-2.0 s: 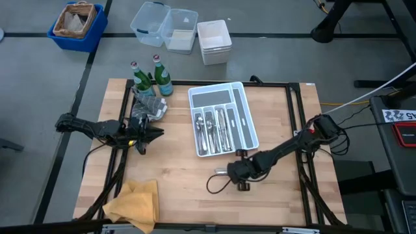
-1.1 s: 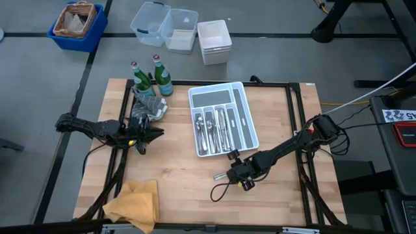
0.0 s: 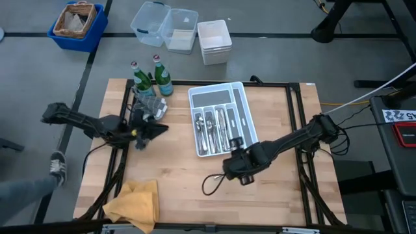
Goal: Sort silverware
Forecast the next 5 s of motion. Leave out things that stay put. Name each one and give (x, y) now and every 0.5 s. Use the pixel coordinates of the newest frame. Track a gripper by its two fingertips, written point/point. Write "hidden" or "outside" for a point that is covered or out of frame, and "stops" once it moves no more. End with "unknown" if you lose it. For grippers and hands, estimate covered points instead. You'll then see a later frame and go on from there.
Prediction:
robot's left gripper: (167, 127)/(167, 129) (211, 146)/(211, 148) (237, 168)/(238, 170) (238, 175)/(239, 177) (237, 172)/(237, 174) (237, 170)/(238, 176) (234, 167)/(236, 173) (232, 168)/(233, 171) (225, 170)/(226, 172) (219, 173)/(220, 176) (223, 172)/(224, 175)
robot's right gripper: (234, 164)/(233, 159) (258, 153)/(257, 148) (278, 145)/(278, 139) (271, 158)/(270, 152) (264, 165)/(263, 160) (262, 167)/(262, 161) (262, 167)/(262, 161) (262, 167)/(262, 161) (262, 167)/(262, 161) (264, 167)/(263, 162) (271, 155)/(270, 150)

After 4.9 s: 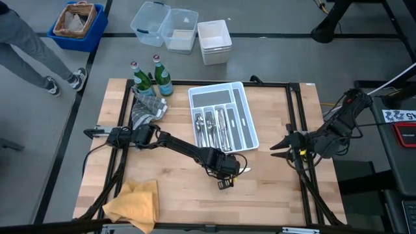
silver table knife: (229, 174) (229, 174) (229, 174) (229, 173) (230, 172) (231, 171) (237, 173) (240, 173) (250, 172) (258, 162) (257, 151)
robot's left gripper: (223, 172)/(224, 175) (224, 171)/(225, 175) (224, 170)/(225, 173) (224, 171)/(224, 172) (226, 171)/(226, 173) (229, 172)/(230, 173) (236, 175)/(236, 176) (237, 174)/(238, 175) (249, 174)/(250, 174) (257, 164)/(258, 164) (257, 154)/(258, 154)
robot's right gripper: (271, 156)/(270, 150) (267, 158)/(267, 153) (265, 160)/(265, 156) (265, 161)/(265, 156) (265, 161)/(265, 156) (265, 161)/(265, 156) (266, 162)/(265, 157) (266, 163)/(265, 158) (267, 165)/(266, 160) (271, 164)/(269, 159) (271, 163)/(270, 158)

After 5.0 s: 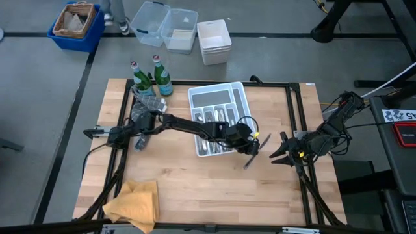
silver table knife: (257, 151) (240, 140) (225, 131) stops
robot's left gripper: (257, 154)/(258, 154) (230, 135)/(231, 135) (219, 129)/(220, 129) (222, 131)/(223, 130) (224, 131)/(226, 130) (226, 126)/(229, 127) (190, 102)/(194, 104) (154, 108)/(157, 111) (153, 116)/(154, 119) (153, 116)/(153, 121) (161, 120)/(162, 124)
robot's right gripper: (271, 163)/(270, 158) (271, 163)/(270, 158) (271, 163)/(270, 158) (271, 161)/(269, 156) (271, 161)/(269, 156) (274, 158)/(272, 153) (279, 145)/(278, 140) (278, 126)/(278, 122) (280, 118)/(281, 114) (281, 114)/(283, 111) (277, 118)/(279, 115)

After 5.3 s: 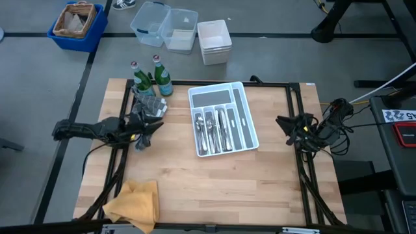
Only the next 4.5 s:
robot's right gripper: (276, 119)/(278, 117) (272, 135)/(272, 132) (275, 147)/(273, 142) (277, 157)/(275, 152) (272, 160)/(269, 156) (262, 146)/(261, 142) (260, 142)/(259, 138) stops

